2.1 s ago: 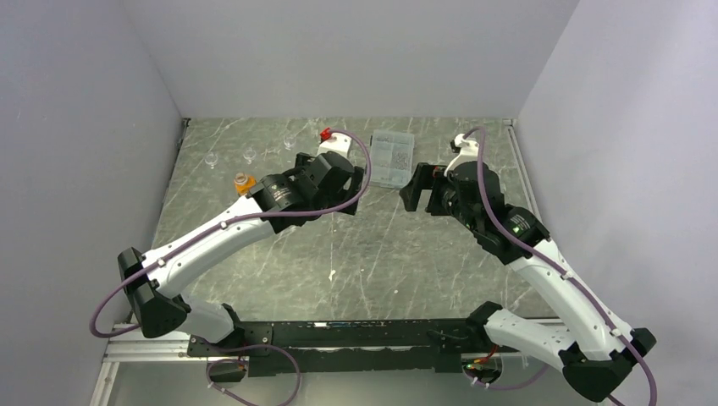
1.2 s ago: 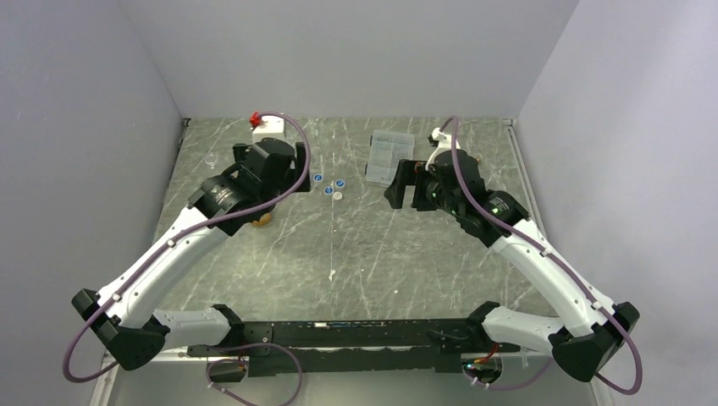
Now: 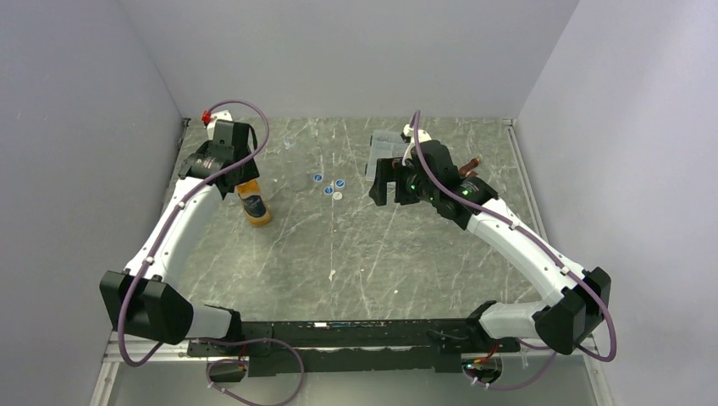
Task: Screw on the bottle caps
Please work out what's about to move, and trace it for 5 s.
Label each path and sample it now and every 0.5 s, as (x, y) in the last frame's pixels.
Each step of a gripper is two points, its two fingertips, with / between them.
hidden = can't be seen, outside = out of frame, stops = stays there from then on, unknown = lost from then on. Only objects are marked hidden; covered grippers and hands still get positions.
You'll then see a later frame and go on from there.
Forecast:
orange drink bottle: (254, 202) (254, 202) (284, 200) (317, 216) (339, 224) (344, 216) (355, 210) (385, 204) (413, 205) stops
robot's left gripper: (229, 178)/(246, 173) (235, 177)/(244, 174) (260, 170)/(269, 168) (306, 185)/(312, 186) (318, 182)/(324, 184) (324, 174)/(329, 175) (328, 167)/(336, 169) (307, 149)/(333, 152) (332, 183)/(350, 186) (331, 196)/(344, 197) (331, 198)/(343, 199)
robot's right gripper: (371, 193)/(403, 189) (371, 193)/(403, 188) (344, 211)/(370, 194) (325, 236)/(341, 210) (327, 241)/(343, 214) (333, 243)/(348, 219) (343, 228)/(353, 216) (380, 220)/(394, 213) (401, 216)/(417, 214) stops

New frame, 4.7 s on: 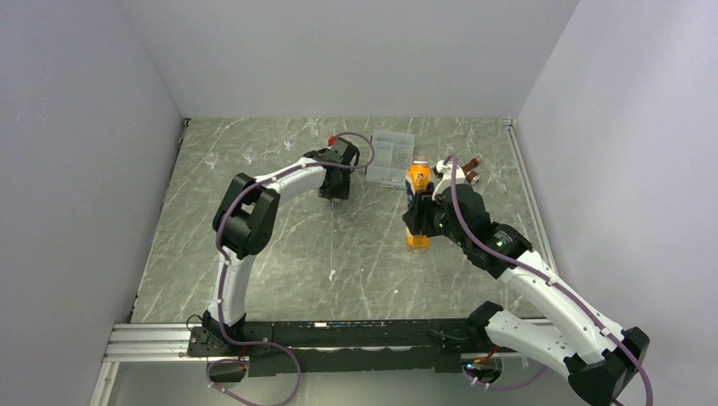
orange drink bottle: (418, 205) (418, 205) (415, 206) (395, 221) (375, 235) (370, 235) (371, 245) (372, 249) (373, 248) (372, 246) (362, 239)
white bottle cap: hidden hidden hidden hidden (335, 164) (336, 187) (340, 205) (340, 210) (340, 210) (339, 210) (333, 204)
robot's left gripper: (330, 198)/(342, 199) (330, 197)/(343, 199) (334, 197)/(338, 198) (333, 172)/(336, 173) (332, 167)/(334, 168) (331, 189)/(331, 192) (337, 207)/(337, 211) (337, 210)/(338, 214) (337, 212)/(338, 216) (336, 211)/(337, 215) (332, 204)/(334, 212)
robot's right gripper: (406, 216)/(422, 214) (405, 216)/(422, 214) (403, 218)/(419, 215) (390, 227)/(405, 221) (367, 255)/(373, 239) (362, 255)/(368, 238) (365, 265)/(372, 247) (367, 268)/(374, 249) (369, 264)/(376, 245) (367, 261)/(375, 243) (356, 256)/(363, 237)

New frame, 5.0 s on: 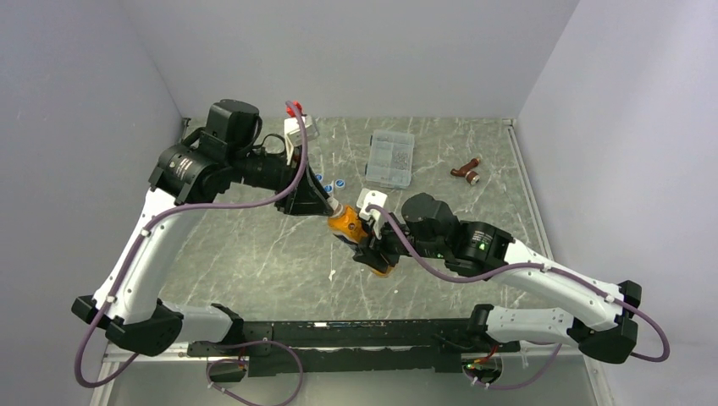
orange drink bottle: (361, 239) (358, 240) (352, 230) (349, 226) (348, 224) (352, 214) (357, 201) (357, 193) (353, 189) stops
white bottle cap: (332, 203) (332, 210) (328, 195) (328, 189) (328, 186) (336, 174) (348, 160) (352, 150) (350, 143) stops
robot's left gripper: (332, 203)/(334, 212) (334, 209)/(336, 218) (332, 198)/(337, 219) (328, 190)/(337, 211) (326, 186)/(337, 211) (325, 179)/(338, 206) (313, 158)/(332, 182) (313, 133)/(334, 157) (324, 121)/(343, 142) (332, 122)/(348, 140) (340, 125)/(352, 139)
robot's right gripper: (355, 255)/(362, 236) (350, 258)/(356, 239) (343, 248)/(350, 229) (337, 245)/(344, 226) (335, 242)/(342, 223) (340, 230)/(349, 213) (347, 213)/(360, 198) (340, 203)/(354, 189) (335, 201)/(349, 188) stops

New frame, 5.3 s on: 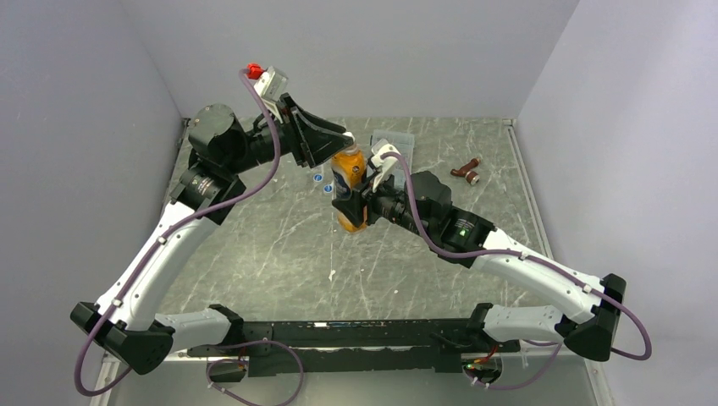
orange drink bottle: (350, 186) (350, 188) (347, 196) (345, 203) (346, 204) (348, 216) (351, 215) (357, 190) (358, 172) (354, 169) (352, 169)
white bottle cap: (348, 138) (349, 140) (343, 147) (338, 152) (339, 152) (338, 164) (345, 166) (355, 143) (354, 126) (348, 122) hidden
robot's left gripper: (344, 129)/(351, 138) (348, 135)/(352, 140) (345, 145)/(348, 152) (340, 145)/(343, 154) (342, 145)/(344, 154) (344, 158)/(343, 169) (345, 169)/(337, 190) (329, 138)/(336, 169) (315, 111)/(339, 131) (325, 108)/(351, 124) (333, 106)/(356, 120)
robot's right gripper: (334, 201)/(348, 188) (334, 204)/(347, 191) (334, 215)/(345, 200) (331, 220)/(340, 205) (331, 223)/(338, 207) (332, 239)/(333, 221) (336, 248)/(332, 228) (338, 212)/(343, 192) (344, 182)/(359, 170) (340, 183)/(355, 171) (337, 183)/(352, 171)

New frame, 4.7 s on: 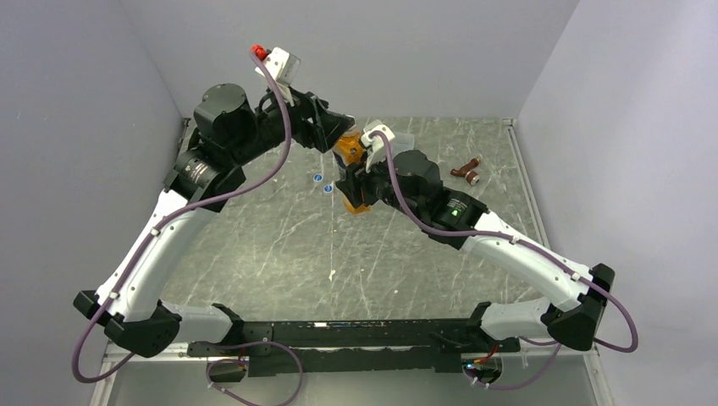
orange drink bottle: (352, 169) (351, 169) (350, 172) (354, 190) (359, 206) (360, 213) (358, 210) (356, 207) (351, 184) (345, 173) (342, 168)
white bottle cap: (348, 121) hidden hidden (351, 137) (350, 155) (348, 163) (346, 162) (345, 162) (343, 140) (336, 128) (333, 122)
robot's left gripper: (328, 104)/(353, 119) (340, 110)/(353, 119) (346, 116)/(354, 122) (354, 128)/(358, 138) (357, 151)/(355, 165) (360, 158)/(356, 170) (355, 165)/(351, 177) (354, 161)/(346, 195) (332, 138)/(340, 172) (319, 113)/(340, 139) (321, 104)/(343, 123)
robot's right gripper: (338, 182)/(353, 171) (336, 183)/(351, 172) (335, 187)/(349, 175) (339, 211)/(340, 194) (351, 238)/(341, 220) (352, 240)/(341, 222) (351, 243)/(341, 226) (347, 234)/(337, 215) (337, 208)/(339, 188) (331, 190)/(340, 173) (328, 185)/(340, 169)

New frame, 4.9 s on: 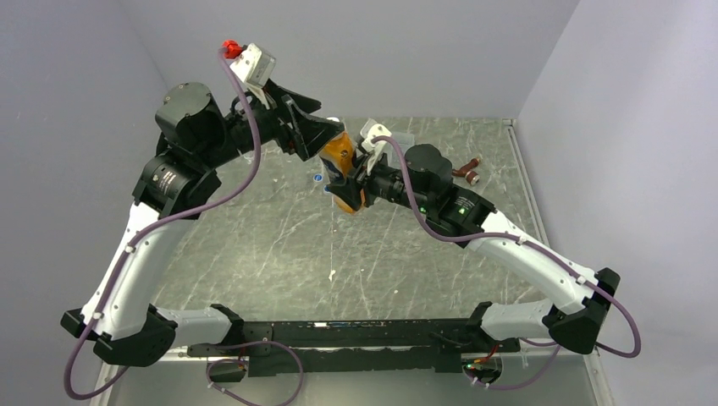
orange drink bottle: (342, 168) (340, 168) (339, 167) (338, 166) (337, 165) (334, 165) (333, 169) (337, 177) (341, 187) (342, 193) (340, 180)
white bottle cap: (333, 122) hidden hidden hidden hidden hidden hidden hidden (334, 133) (332, 137) hidden
robot's left gripper: (320, 104)/(343, 124) (328, 107)/(345, 121) (331, 110)/(341, 118) (331, 110)/(342, 119) (329, 110)/(343, 120) (331, 110)/(339, 116) (331, 105)/(338, 111) (337, 111)/(343, 119) (342, 124)/(344, 132) (342, 135)/(342, 145) (338, 121)/(342, 129)
robot's right gripper: (328, 185)/(340, 169) (327, 184)/(339, 168) (325, 184)/(338, 169) (323, 182)/(336, 166) (323, 181)/(336, 166) (322, 182)/(334, 166) (315, 188)/(325, 173) (323, 197)/(325, 183) (328, 211)/(324, 194) (331, 220)/(323, 203) (324, 200)/(325, 183)

